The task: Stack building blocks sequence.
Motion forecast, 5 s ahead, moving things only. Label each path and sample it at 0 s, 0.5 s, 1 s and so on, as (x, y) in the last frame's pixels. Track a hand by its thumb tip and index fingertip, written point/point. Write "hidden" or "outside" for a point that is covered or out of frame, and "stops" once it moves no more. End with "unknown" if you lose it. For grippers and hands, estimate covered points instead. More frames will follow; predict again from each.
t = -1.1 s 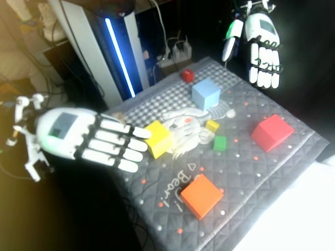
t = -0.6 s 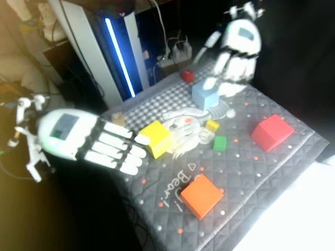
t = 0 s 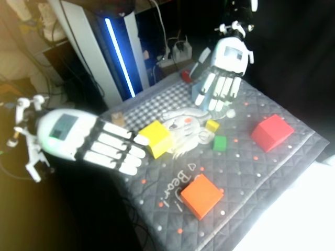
light blue cube: (206, 94) (209, 94) (260, 83) (269, 97) (278, 112) (281, 117) stops
left robot hand: (115, 130)/(149, 142) (115, 130)/(149, 142) (115, 130)/(149, 143) (117, 130)/(150, 143) (118, 131)/(151, 143) (118, 131)/(151, 144) (118, 131)/(151, 144) (125, 123)/(162, 132) (136, 111)/(179, 110) (141, 118)/(187, 112) (144, 129)/(181, 130)
right robot hand: (190, 77)/(197, 105) (200, 83)/(204, 105) (245, 75)/(265, 93) (253, 89)/(276, 109) (262, 103)/(288, 126) (264, 109)/(292, 133) (260, 110)/(299, 138) (242, 91)/(292, 111) (218, 65)/(271, 70) (214, 64)/(260, 70) (215, 64)/(260, 72)

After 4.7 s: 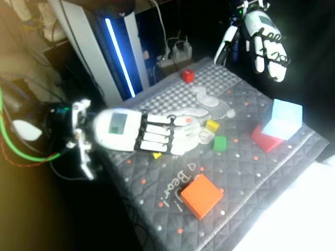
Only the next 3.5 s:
large yellow cube: (156, 139) (157, 140) (191, 168) (205, 183) (206, 189) stops
left robot hand: (143, 125)/(191, 122) (144, 131)/(175, 136) (179, 153)/(222, 166) (193, 166)/(239, 184) (195, 171)/(235, 192) (182, 152)/(232, 164) (167, 127)/(229, 126) (152, 102)/(227, 88)
right robot hand: (215, 64)/(260, 72) (216, 64)/(260, 71) (215, 65)/(259, 74) (214, 66)/(257, 76) (213, 67)/(254, 78) (214, 63)/(259, 69) (217, 58)/(266, 59) (219, 53)/(273, 48)

